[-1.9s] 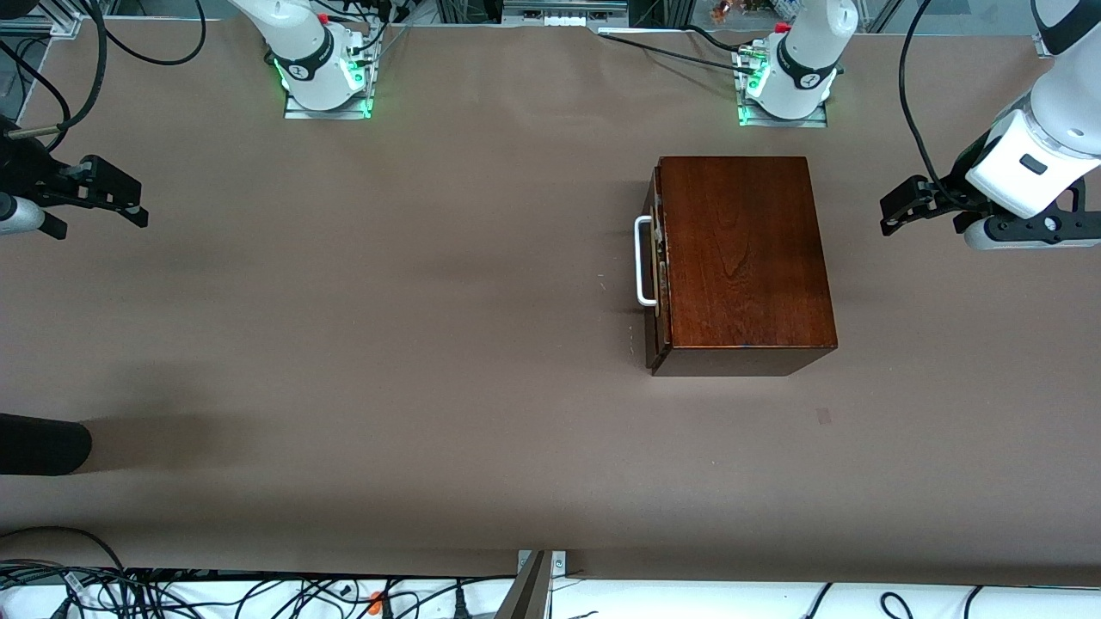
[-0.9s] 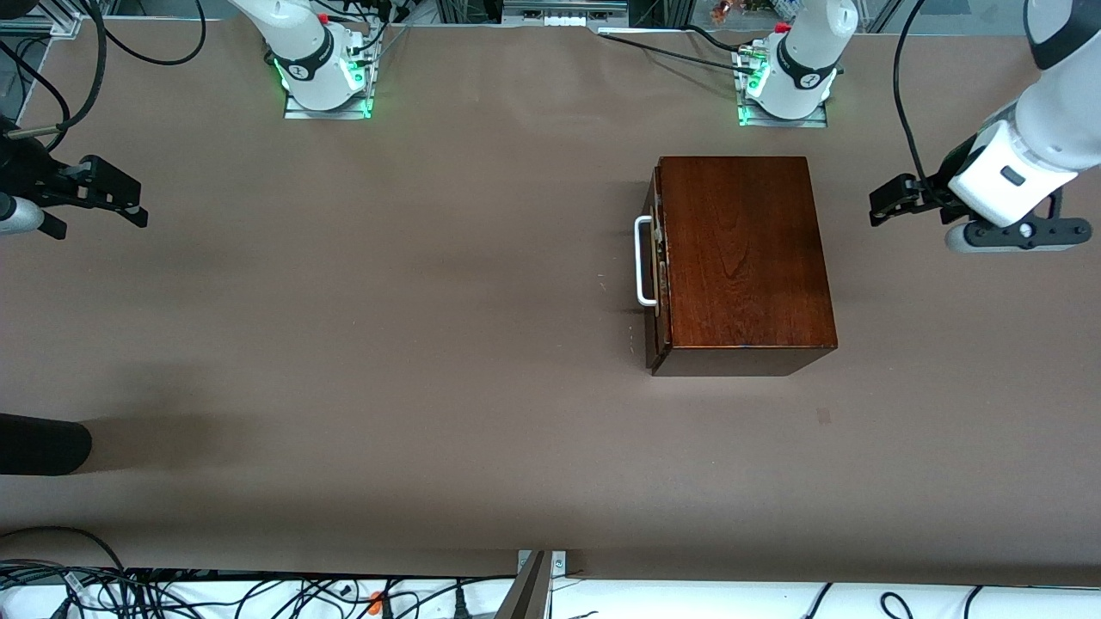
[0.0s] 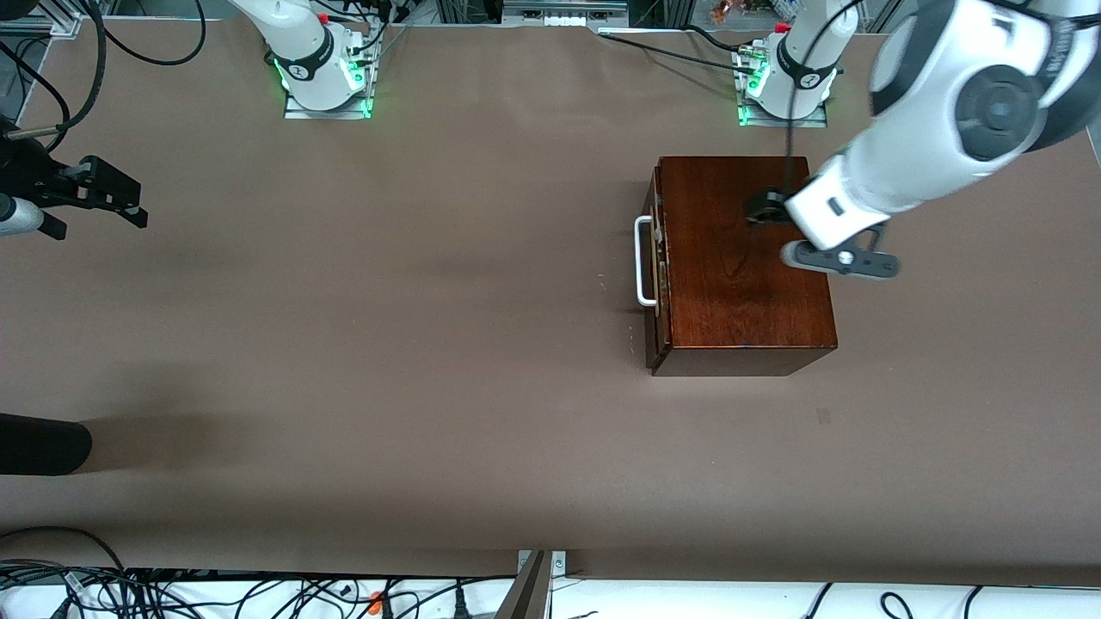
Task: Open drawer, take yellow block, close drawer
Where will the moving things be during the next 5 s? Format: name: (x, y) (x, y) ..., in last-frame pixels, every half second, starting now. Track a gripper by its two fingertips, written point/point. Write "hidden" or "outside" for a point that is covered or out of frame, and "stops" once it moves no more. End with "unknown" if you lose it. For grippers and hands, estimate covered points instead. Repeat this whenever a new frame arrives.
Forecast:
wooden drawer with white handle: (722, 263) (722, 263) (722, 263) (722, 263) (722, 263) (722, 263) (721, 263) (715, 263) (705, 263) (692, 263) (687, 263)
robot's left gripper: (750, 221)/(808, 231) (648, 224)/(704, 232) (601, 235)/(651, 243) (602, 239)/(650, 246) (602, 241)/(649, 249) (596, 244)/(642, 251) (594, 244)/(640, 251) (588, 245)/(634, 251) (574, 246)/(621, 252) (560, 246)/(607, 251) (553, 247)/(600, 253)

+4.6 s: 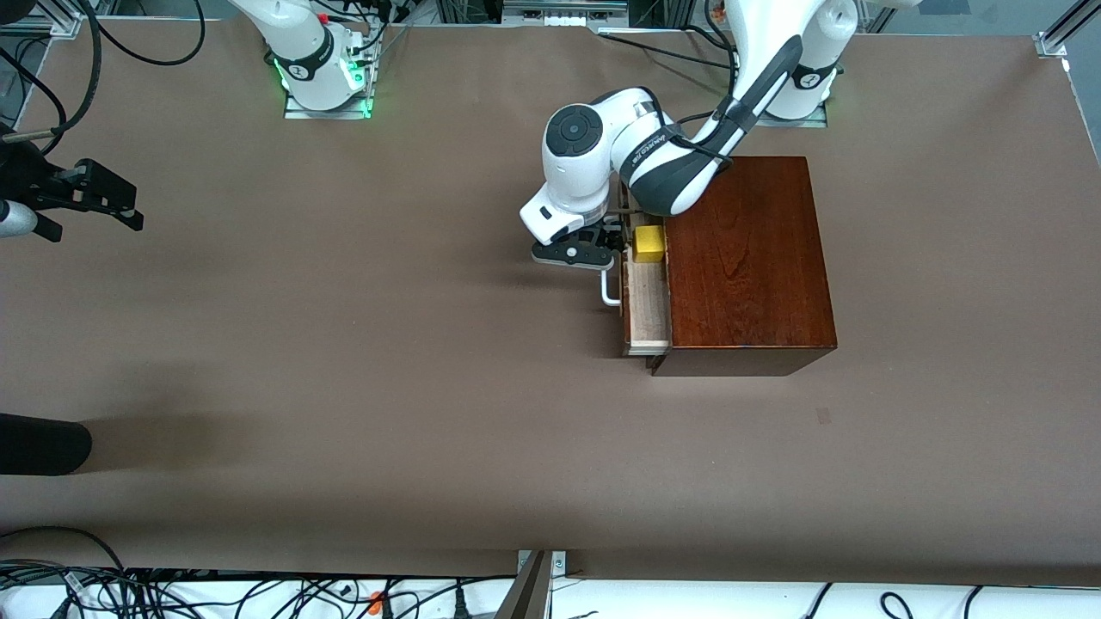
wooden drawer with white handle: (690, 263) (686, 263) (673, 263) stops
robot's left gripper: (558, 246)/(605, 252) (553, 247)/(600, 253) (537, 248)/(584, 254) (535, 247)/(584, 253) (566, 218)/(624, 219) (698, 249)/(765, 251) (833, 261)/(902, 269) (904, 258)/(976, 261) (899, 228)/(967, 232) stops
robot's right gripper: (62, 234)/(137, 225) (61, 235)/(136, 225) (62, 236)/(137, 226) (62, 237)/(137, 227) (62, 237)/(137, 228) (149, 255)/(217, 238) (325, 253)/(377, 213) (505, 239)/(534, 191) (586, 251)/(596, 205) (618, 271)/(622, 227) (620, 270)/(622, 228)

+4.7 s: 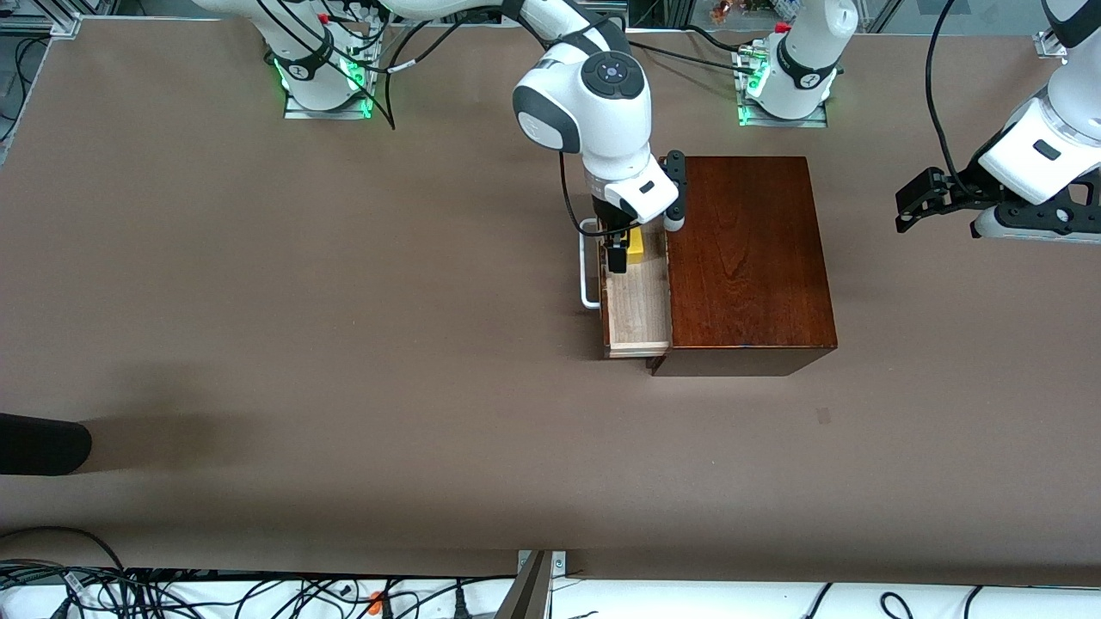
yellow block: (628, 244) (628, 244) (628, 244) (628, 245) (627, 239) (610, 222) (441, 250) (274, 277) (270, 293) (308, 306) (312, 322)
robot's left gripper: (901, 226)/(970, 231) (901, 226)/(970, 231) (900, 224)/(969, 229) (899, 222)/(968, 227) (898, 218)/(966, 224) (898, 218)/(966, 223) (880, 200)/(946, 207) (780, 171)/(834, 203) (688, 182)/(707, 239) (605, 215)/(594, 268) (558, 224)/(544, 270)
robot's right gripper: (619, 272)/(622, 228) (622, 268)/(623, 225) (622, 268)/(623, 226) (624, 261)/(624, 237) (626, 259)/(628, 235) (605, 238)/(612, 210) (447, 275)/(472, 245) (256, 288)/(291, 265) (254, 297)/(286, 287) (292, 307)/(320, 303) (303, 326)/(329, 324)

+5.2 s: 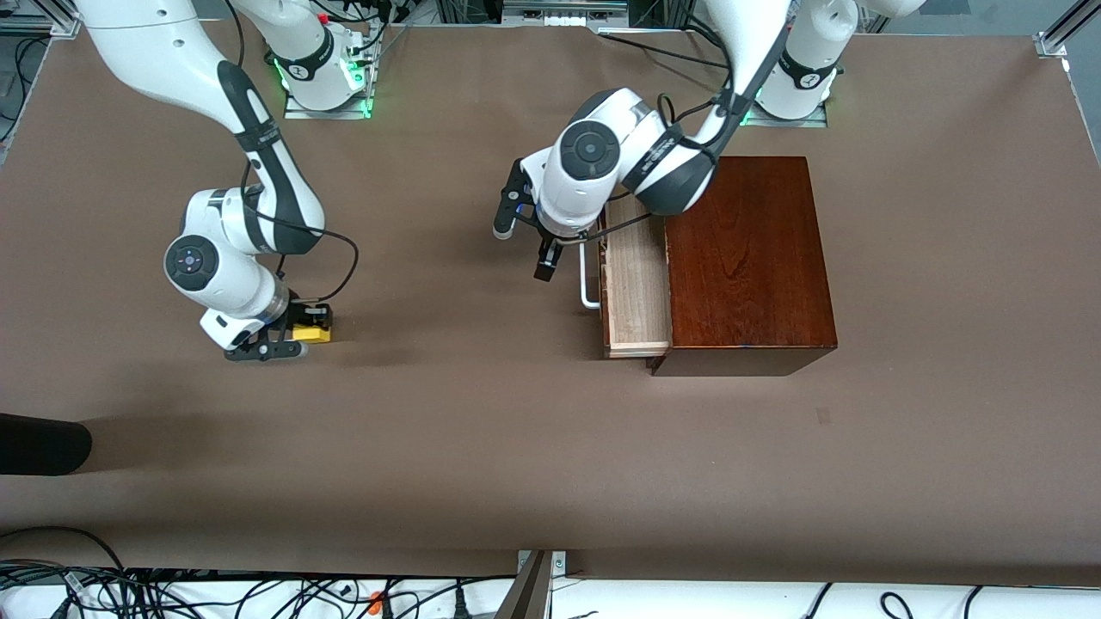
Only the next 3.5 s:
wooden drawer with white handle: (667, 263) (671, 263) (689, 263) (707, 263) (725, 263) stops
robot's left gripper: (556, 226)/(543, 270) (575, 232)/(561, 274) (615, 237)/(604, 282) (632, 246)/(623, 292) (610, 201)/(619, 253) (692, 202)/(734, 242) (829, 248)/(896, 268) (905, 227)/(977, 230)
robot's right gripper: (295, 329)/(321, 327) (277, 332)/(312, 330) (225, 323)/(279, 319) (151, 242)/(215, 237) (130, 215)/(196, 210) (125, 215)/(192, 209) (113, 211)/(183, 206) (102, 219)/(172, 216)

